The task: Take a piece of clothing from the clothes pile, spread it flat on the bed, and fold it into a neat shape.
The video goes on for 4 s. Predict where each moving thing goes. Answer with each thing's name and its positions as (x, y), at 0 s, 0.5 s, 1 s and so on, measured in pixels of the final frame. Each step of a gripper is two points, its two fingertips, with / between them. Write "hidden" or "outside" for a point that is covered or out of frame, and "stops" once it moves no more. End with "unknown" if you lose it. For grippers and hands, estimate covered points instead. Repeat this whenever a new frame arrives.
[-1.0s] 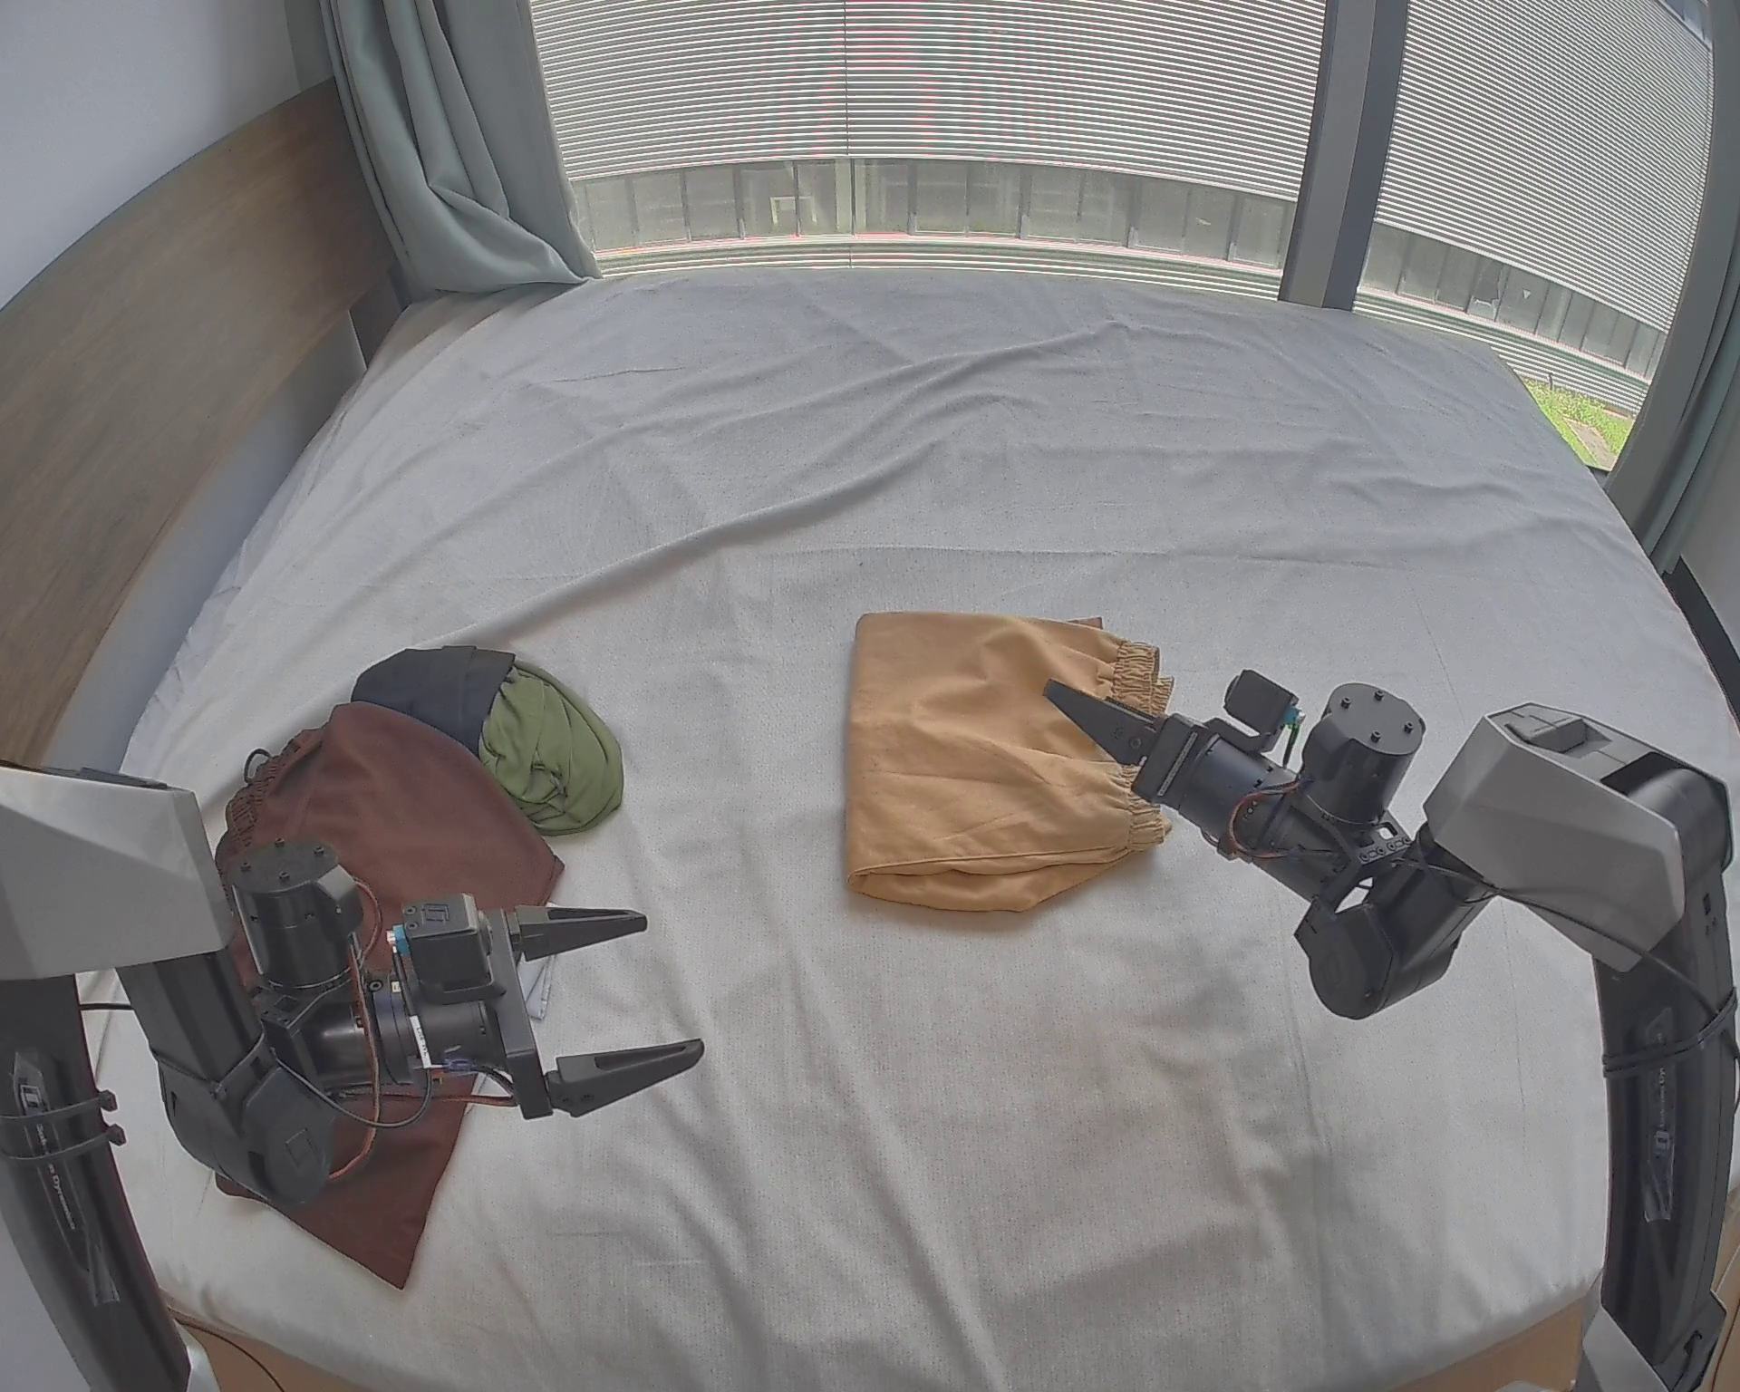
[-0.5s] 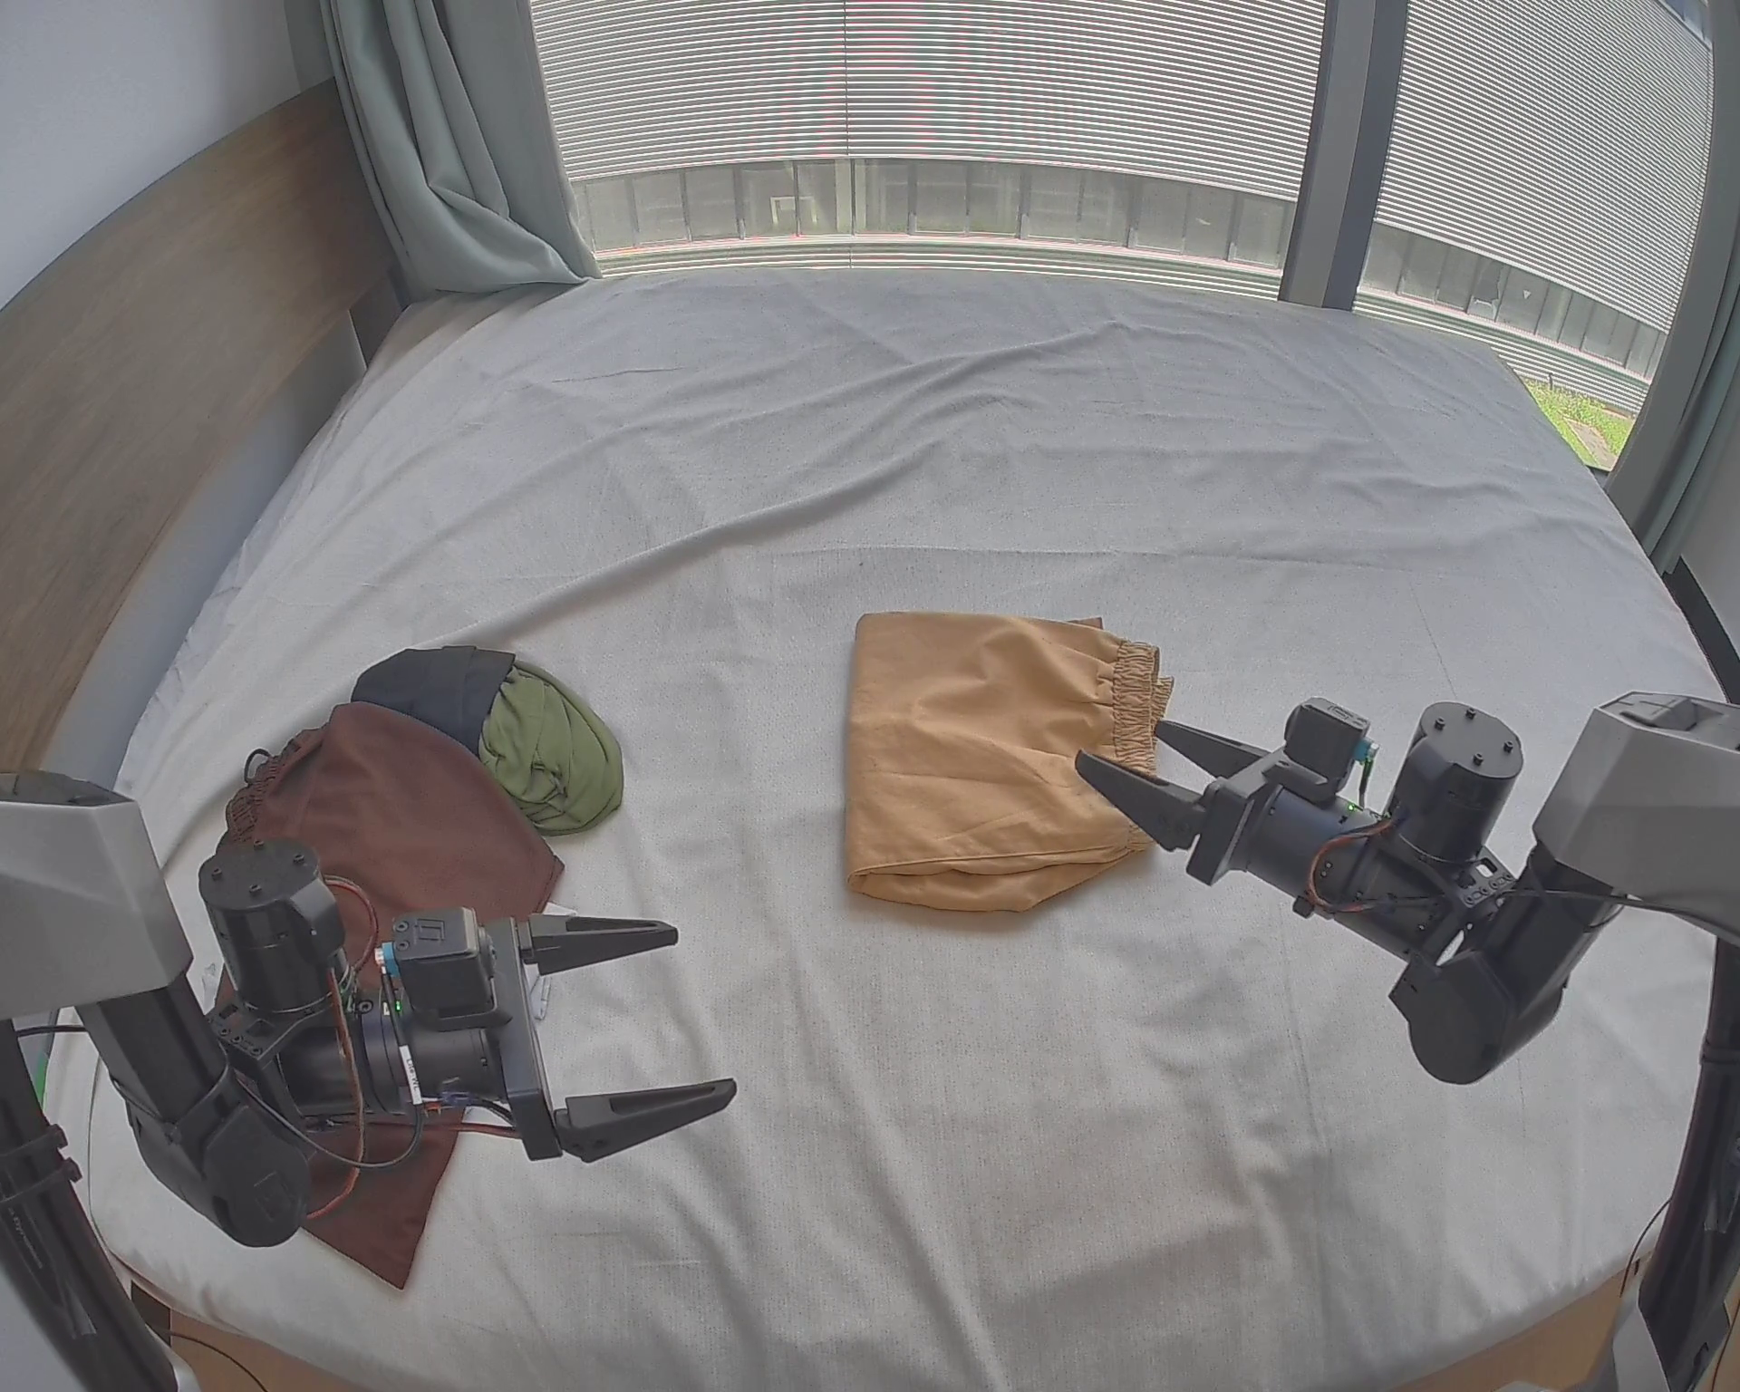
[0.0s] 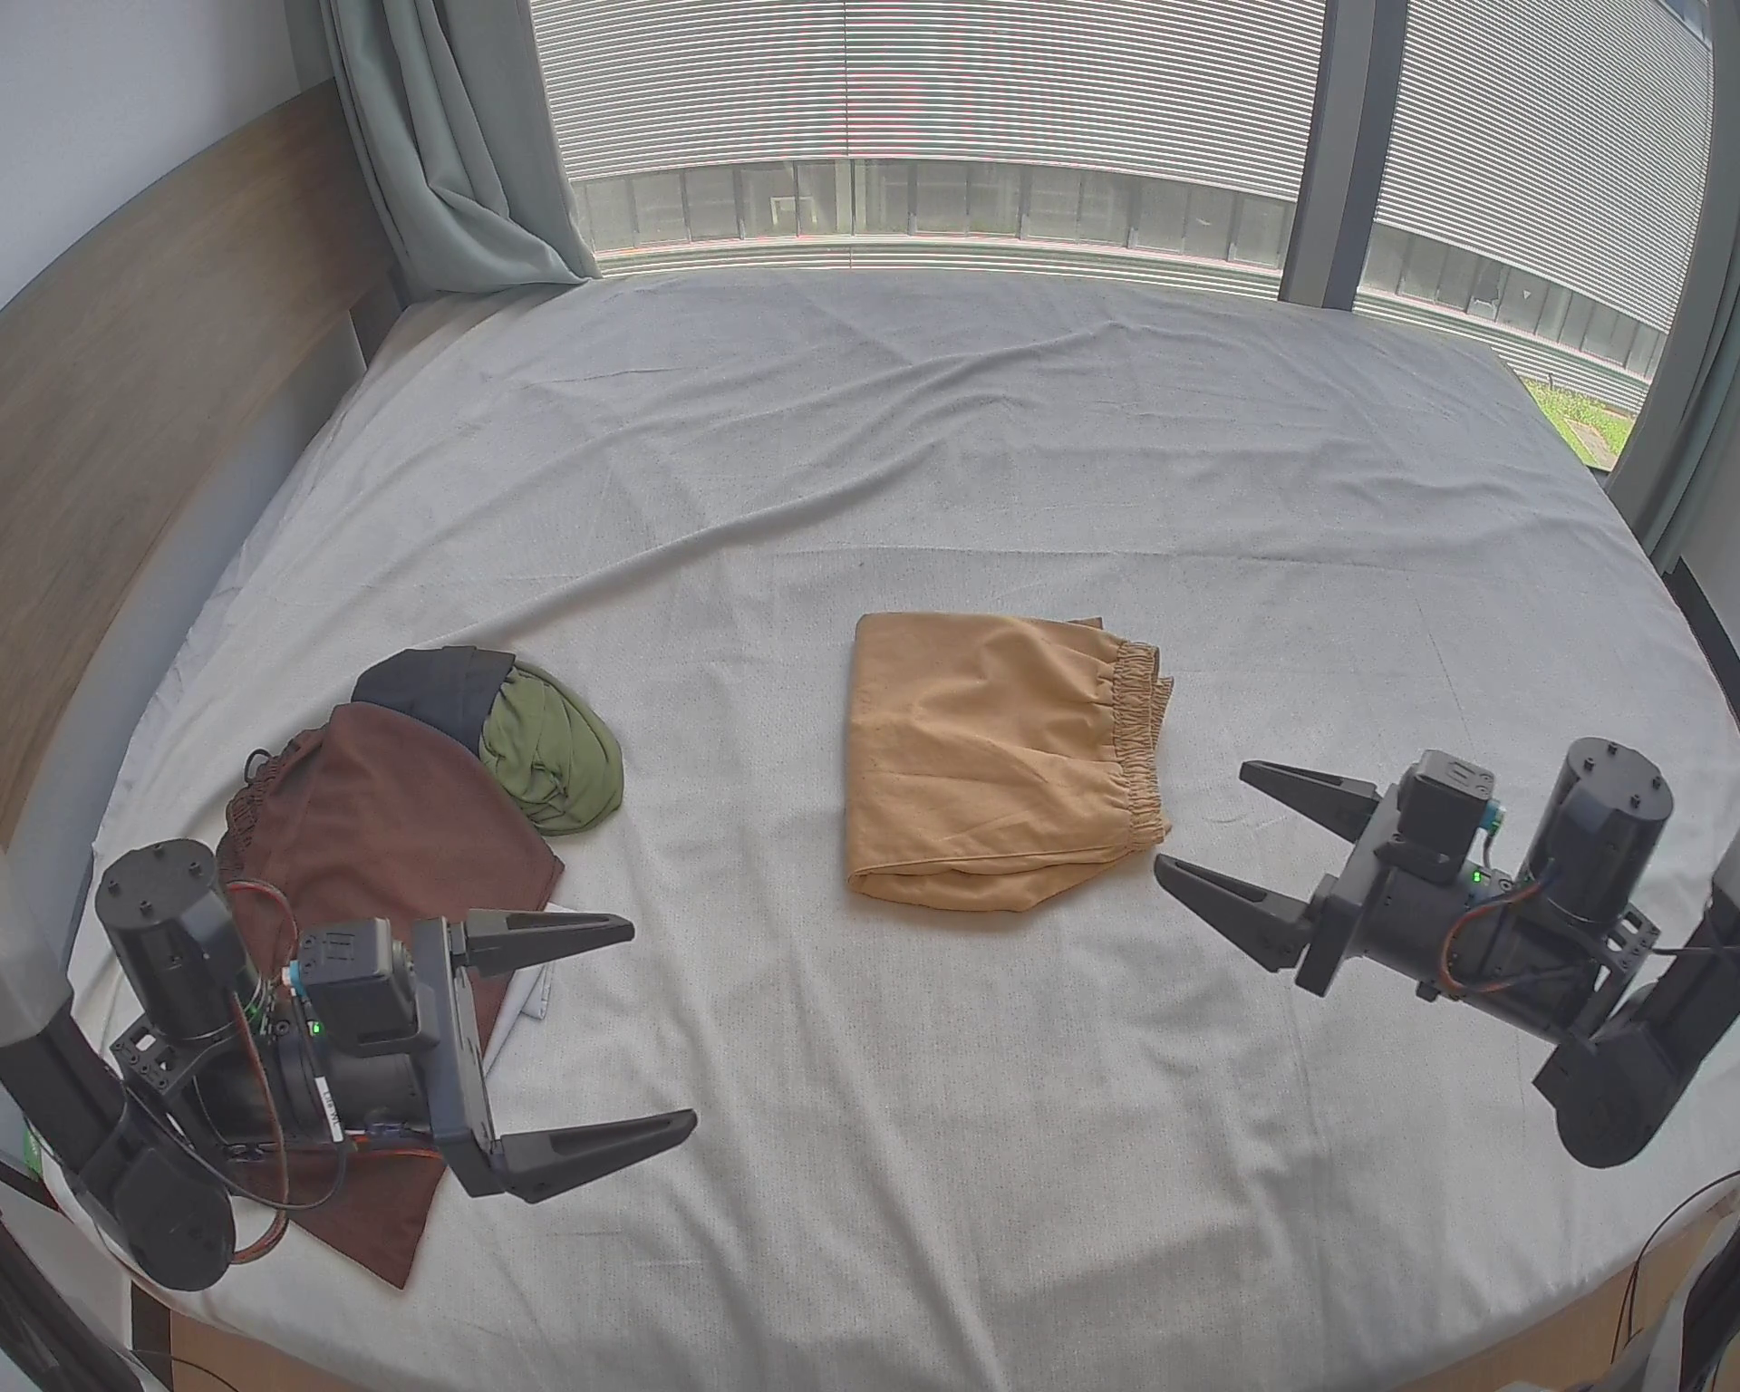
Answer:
robot's left gripper: (629, 936)/(688, 1119) (539, 955)/(602, 1192) (456, 924)/(528, 1217) (390, 947)/(467, 1281) (245, 1088)/outside (187, 1198)/outside (113, 1164)/(248, 1291) (80, 1167)/(204, 1237) (82, 1167)/(210, 1242)
robot's right gripper: (1160, 857)/(1245, 767) (1336, 893)/(1408, 765) (1549, 903)/(1601, 759) (1654, 1094)/(1707, 921) (1720, 1201)/outside (1664, 1166)/outside (1628, 1170)/(1722, 1093) stops

